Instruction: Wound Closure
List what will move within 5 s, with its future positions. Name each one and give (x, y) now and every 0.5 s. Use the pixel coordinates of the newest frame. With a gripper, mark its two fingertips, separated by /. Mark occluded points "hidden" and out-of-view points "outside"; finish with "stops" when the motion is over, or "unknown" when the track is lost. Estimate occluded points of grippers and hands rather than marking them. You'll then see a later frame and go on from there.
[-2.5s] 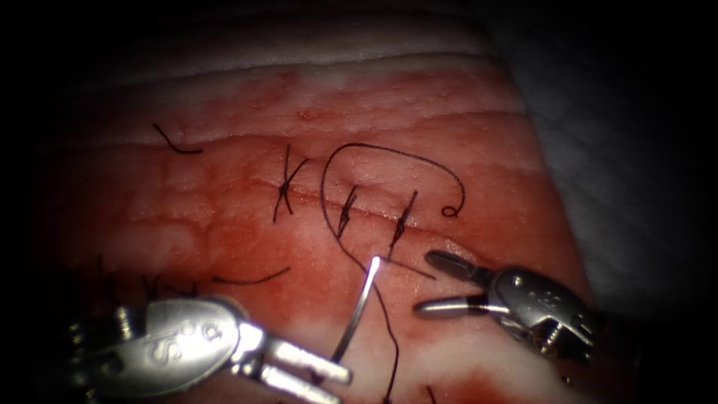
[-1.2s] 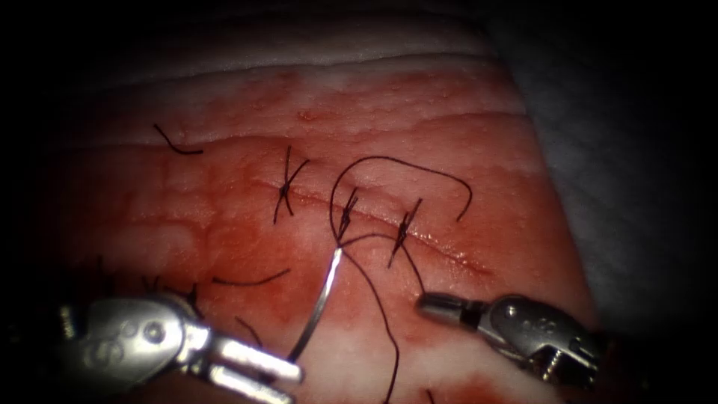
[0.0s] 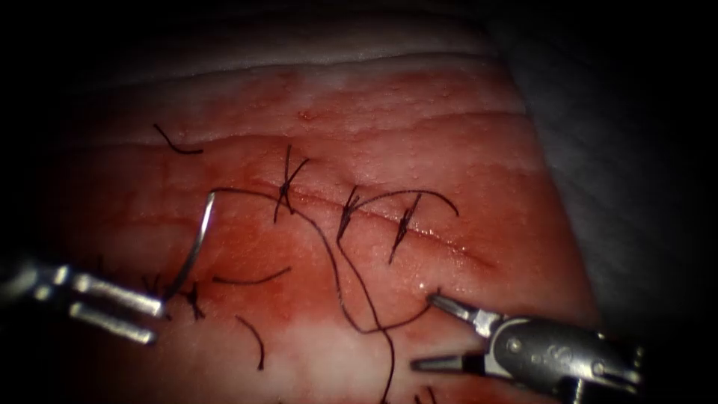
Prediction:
curved metal needle: (191, 256) (187, 237) (184, 218) (165, 201) (142, 184) (120, 167) (119, 161) (117, 154) (108, 143) (105, 135) (107, 129)
black suture thread: (351, 258) (347, 239) (343, 219) (335, 206) (325, 194) (316, 182) (321, 196) (320, 213) (308, 225) (303, 219) (303, 200)
left gripper: (164, 307)/(154, 338) (162, 287)/(154, 316) (161, 267)/(154, 295) (143, 245)/(137, 272) (122, 223)/(115, 249) (101, 201)/(94, 226) (100, 193)/(92, 217) (98, 187)/(91, 208) (89, 176)/(82, 197) (88, 167)/(82, 187) (93, 159)/(88, 180)
right gripper: (430, 297)/(412, 365) (420, 323)/(409, 365) (411, 349)/(407, 365) (416, 331)/(413, 340) (424, 301)/(421, 310) (431, 271)/(429, 279) (420, 319)/(417, 328) (398, 366)/(395, 377) (366, 384)/(364, 396) (373, 363)/(370, 375) (406, 316)/(403, 326)

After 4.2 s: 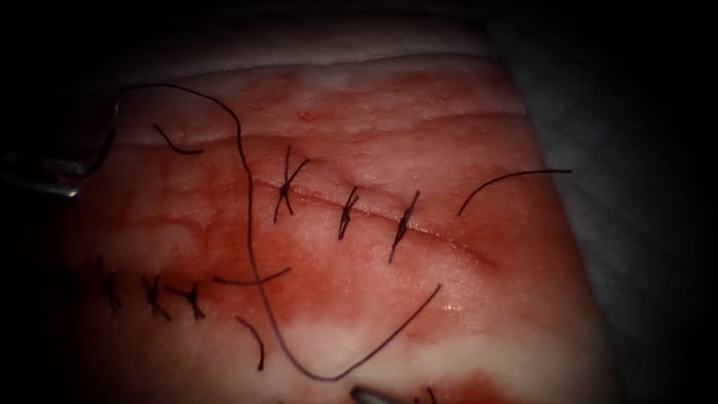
curved metal needle: (104, 139) (106, 133) (107, 127) (127, 145) (190, 256) (205, 283) (205, 283) (203, 285) (201, 288) (201, 291) (211, 294)
black suture thread: (303, 230) (303, 211) (303, 192) (325, 192) (344, 205) (348, 208) (348, 208) (350, 202) (352, 196) (358, 193) (380, 205)
left gripper: (85, 172)/(79, 192) (90, 164)/(84, 184) (94, 156)/(90, 177) (110, 177)/(105, 200) (115, 169)/(82, 281) (177, 135)/(155, 233) (255, 95)/(255, 149) (283, 101)/(285, 134) (298, 117)/(298, 136) (314, 132)/(311, 140) (328, 141)/(326, 150)
right gripper: (353, 392)/(351, 403) (386, 344)/(383, 355) (419, 297)/(415, 306) (439, 282)/(425, 338) (468, 283)/(453, 351) (472, 285)/(457, 352) (469, 286)/(454, 352) (471, 288)/(456, 346) (475, 291)/(460, 338) (468, 283)/(454, 321) (420, 233)/(409, 263)

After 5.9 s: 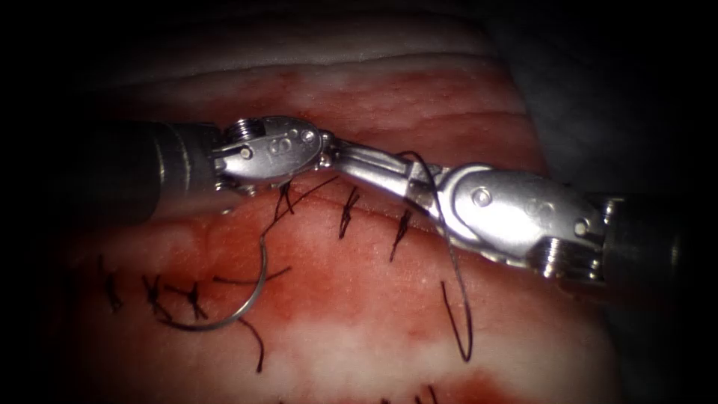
curved metal needle: (229, 299) (206, 310) (208, 318) (257, 305) (267, 303) (255, 320) (241, 341) (249, 347) (264, 348) (291, 323) (320, 292)
black suture thread: (421, 226) (447, 196) (434, 215) (444, 212) (447, 216) (452, 234) (459, 254) (461, 250) (462, 241) (461, 227) (460, 211)
left gripper: (355, 158)/(351, 167) (378, 211)/(377, 221) (390, 221)/(389, 233) (433, 169)/(432, 181) (437, 166)/(435, 177) (434, 220)/(432, 231) (432, 283)/(431, 295) (449, 280)/(447, 291) (470, 259)/(468, 270) (476, 211)/(473, 221) (477, 156)/(474, 164)
right gripper: (333, 144)/(329, 158) (406, 73)/(369, 148) (414, 128)/(388, 199) (420, 203)/(406, 267) (412, 217)/(401, 271) (447, 206)/(422, 256) (494, 193)/(452, 240) (509, 183)/(467, 220) (515, 173)/(478, 198) (504, 195)/(475, 213) (488, 224)/(468, 237)

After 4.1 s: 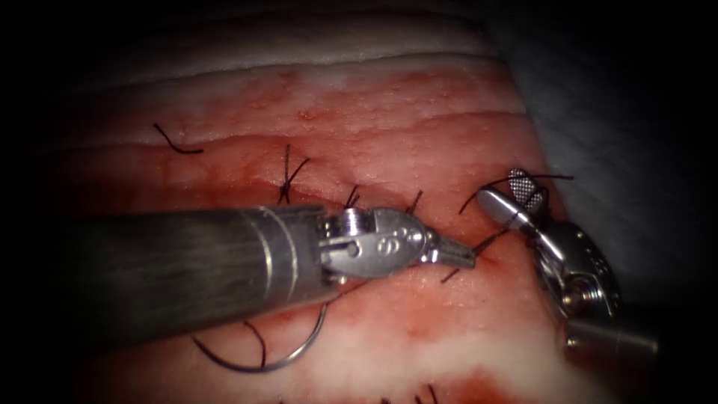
curved metal needle: (267, 348) (297, 317) (326, 286) (356, 255) (401, 195) (446, 135) (484, 81) (491, 64) (466, 64) (429, 90) (404, 118)
black suture thread: (462, 239) (461, 224) (459, 208) (458, 193) (460, 190) (463, 187) (465, 182) (465, 180) (470, 193) (467, 194) (460, 208)
left gripper: (475, 255)/(472, 266) (476, 200)/(473, 209) (478, 145)/(475, 153) (479, 90)/(476, 97) outside outside outside outside outside outside (371, 159)/(368, 169)
right gripper: (516, 171)/(480, 194) (501, 200)/(473, 218) (485, 230)/(467, 242) (470, 260)/(460, 266) (458, 289)/(447, 295) (445, 317)/(434, 324) (436, 333)/(424, 339) (435, 332)/(423, 338) (456, 314)/(410, 352) (460, 250)/(433, 276) (462, 165)/(455, 175)

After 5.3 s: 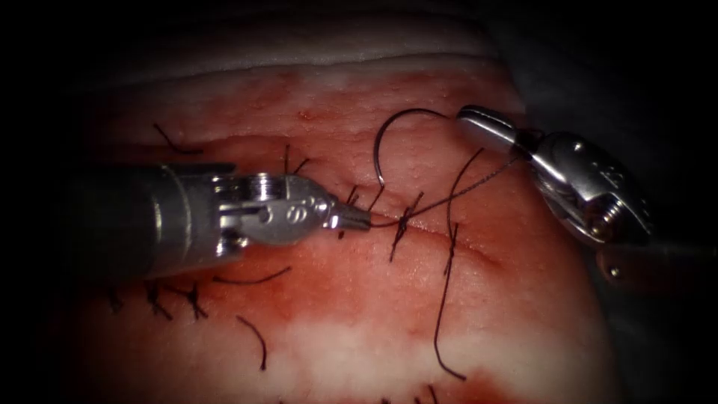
curved metal needle: (401, 131) (409, 129) (416, 128) (418, 128) (418, 129) (407, 150) (377, 217) (373, 310) (369, 361) (352, 372) (334, 376)
black suture thread: (453, 230) (456, 238) (456, 254) (451, 284) (446, 284) (440, 271) (413, 277) (400, 299) (414, 296) (423, 288) (427, 282)
left gripper: (371, 218)/(370, 228) (396, 230)/(394, 240) (409, 238)/(407, 248) (402, 238)/(400, 248) (397, 249)/(395, 259) (373, 285)/(371, 296) (319, 361)/(316, 372) outside outside outside outside
right gripper: (464, 109)/(458, 118) (446, 205)/(447, 216) (432, 288)/(446, 309) (424, 348)/(464, 394) (416, 353)/(435, 380) (428, 312)/(433, 323) (454, 227)/(460, 239) (468, 190)/(472, 201) (471, 160)/(475, 170) (469, 145)/(471, 153) (467, 135)/(467, 142)

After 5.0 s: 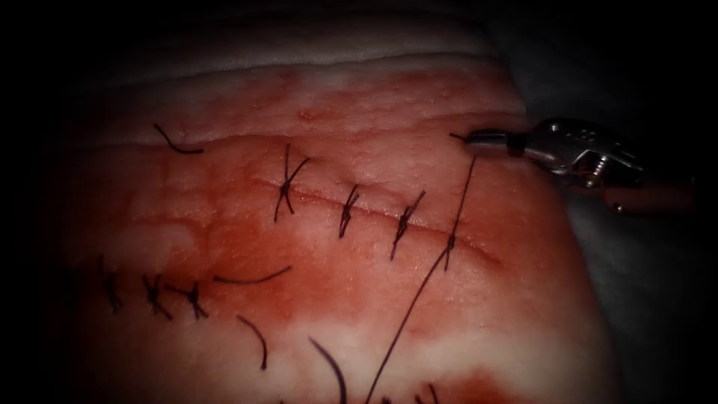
curved metal needle: (333, 376) (303, 240) (342, 213) (357, 199) (366, 219) (374, 227) (378, 227) (378, 227) (376, 225) (378, 213) (383, 199)
black suture thread: (427, 282) (389, 294) (429, 235) (445, 196) (457, 212) (466, 210) (470, 198) (468, 198) (469, 195) (459, 177) (443, 157)
left gripper: outside (302, 302)/(300, 319) (376, 181)/(374, 196) (427, 121)/(426, 136) (423, 184)/(422, 196) (432, 215)/(431, 226) (446, 225)/(445, 235) (444, 227)/(442, 238) (433, 202)/(431, 213) (436, 127)/(433, 136) (449, 50)/(445, 57)
right gripper: (467, 135)/(467, 141) (525, 102)/(515, 160) (491, 181)/(488, 191) (405, 209)/(401, 222) (441, 157)/(434, 169) (473, 129)/(450, 147) (492, 117)/(451, 143) (482, 118)/(442, 144) (473, 122)/(453, 137) (465, 160)/(457, 168) (459, 210)/(451, 218)

